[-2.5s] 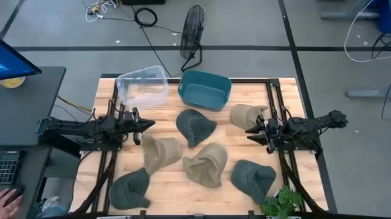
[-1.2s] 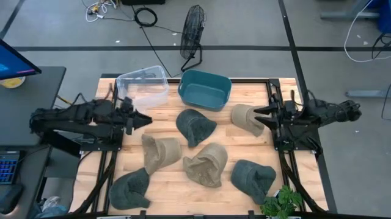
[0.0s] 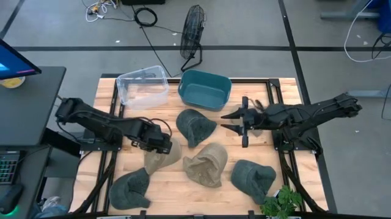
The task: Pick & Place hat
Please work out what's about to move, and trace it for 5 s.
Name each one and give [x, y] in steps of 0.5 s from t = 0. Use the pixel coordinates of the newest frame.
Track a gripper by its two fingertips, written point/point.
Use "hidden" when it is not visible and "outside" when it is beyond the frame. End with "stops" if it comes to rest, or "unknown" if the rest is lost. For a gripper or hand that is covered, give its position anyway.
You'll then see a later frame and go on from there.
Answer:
tan cap: [161, 153] [162, 155] [164, 147] [159, 115] [147, 69] [140, 76] [144, 84] [146, 87] stops
robot's left gripper: [154, 149]/[162, 151] [157, 152]/[164, 154] [169, 154]/[169, 154] [162, 114]/[162, 114] [148, 78]/[148, 78] [145, 80]/[145, 80] [149, 90]/[150, 90] [148, 91]/[151, 92] [151, 84]/[156, 85] [160, 88]/[165, 90] [174, 121]/[178, 126]

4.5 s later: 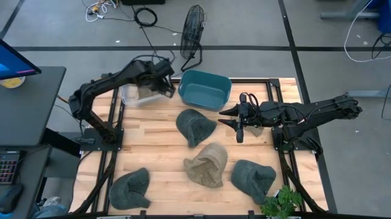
tan cap: [206, 165] [206, 165] [206, 165] [205, 165] [199, 157] [192, 144] [189, 132] [192, 136] [189, 137] [185, 139] [173, 127]
robot's left gripper: [160, 88]/[165, 90] [174, 121]/[178, 126] [173, 128]/[178, 135] [173, 128]/[178, 135] [173, 130]/[178, 136] [186, 131]/[188, 139] [186, 122]/[189, 129] [186, 122]/[189, 130] [189, 123]/[191, 131] [188, 127]/[188, 128] [167, 115]/[168, 116]
robot's right gripper: [218, 120]/[219, 113] [218, 130]/[219, 123] [212, 152]/[212, 143] [211, 162]/[209, 154] [211, 153]/[211, 153] [198, 133]/[198, 133] [192, 125]/[192, 125] [195, 128]/[195, 128] [190, 127]/[190, 127] [191, 126]/[191, 124] [196, 126]/[199, 118]

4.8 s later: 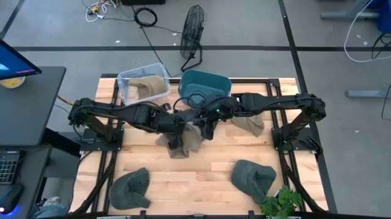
tan cap: [180, 139] [163, 108] [150, 85] [146, 78] [147, 82] [149, 86] stops
robot's left gripper: [180, 126]/[180, 127] [154, 97]/[154, 98] [138, 80]/[139, 80] [133, 76]/[134, 76] [143, 81]/[146, 81] [136, 85]/[143, 88] [144, 77]/[149, 78] [156, 83]/[156, 83] [159, 89]/[159, 89] [150, 83]/[150, 83] [147, 94]/[147, 94]

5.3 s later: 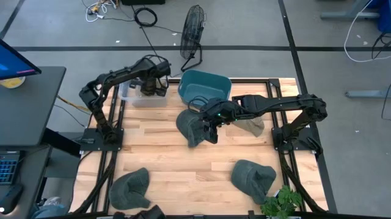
tan cap: [249, 119] [249, 119] [249, 119] [249, 119] [249, 119] [249, 119] [246, 118] [231, 109] [211, 99] [205, 96] [201, 87]
robot's left gripper: [148, 93]/[148, 93] [152, 90]/[152, 90] [162, 75]/[162, 76] [169, 76]/[173, 79] [169, 75]/[174, 80] [169, 75]/[174, 80] [173, 83]/[177, 87] [183, 107]/[185, 112] [184, 100]/[188, 103] [188, 98]/[192, 101] [191, 98]/[191, 98]
robot's right gripper: [198, 129]/[200, 121] [198, 129]/[200, 121] [222, 121]/[226, 113] [247, 112]/[255, 107] [257, 117]/[265, 113] [253, 118]/[259, 116] [252, 118]/[253, 118] [228, 101]/[228, 101] [216, 98]/[216, 98] [212, 95]/[212, 95] [215, 92]/[216, 89]

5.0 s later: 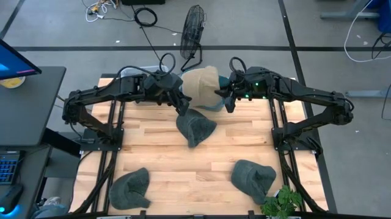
tan cap: [201, 87] [166, 71] [148, 82] [148, 82] [146, 82] [142, 81] [135, 80] [137, 81] [141, 81] [141, 83] [139, 88]
robot's left gripper: [191, 98]/[191, 98] [159, 84]/[160, 84] [135, 84]/[136, 84] [145, 84]/[146, 84] [138, 88]/[140, 89] [129, 78]/[136, 80] [140, 78]/[140, 78] [143, 93]/[143, 93] [146, 83]/[146, 83] [135, 85]/[135, 85] [141, 92]/[141, 92]

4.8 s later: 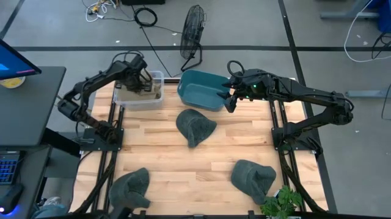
dark green cap: [195, 127] [195, 127] [195, 127] [195, 127] [195, 127] [197, 129] [200, 113] [204, 93] [205, 92] [208, 97] [209, 98]
robot's left gripper: [138, 91]/[138, 91] [143, 90]/[143, 90] [156, 74]/[156, 74] [169, 80]/[172, 83] [172, 78]/[175, 82] stops
robot's right gripper: [217, 94]/[222, 86] [217, 94]/[222, 85] [217, 113]/[220, 105] [202, 133]/[201, 123] [194, 126]/[193, 117] [197, 123]/[197, 123] [201, 99]/[201, 99] [206, 78]/[206, 78] [207, 85]/[207, 84] [211, 91]/[211, 86] [205, 101]/[205, 94]

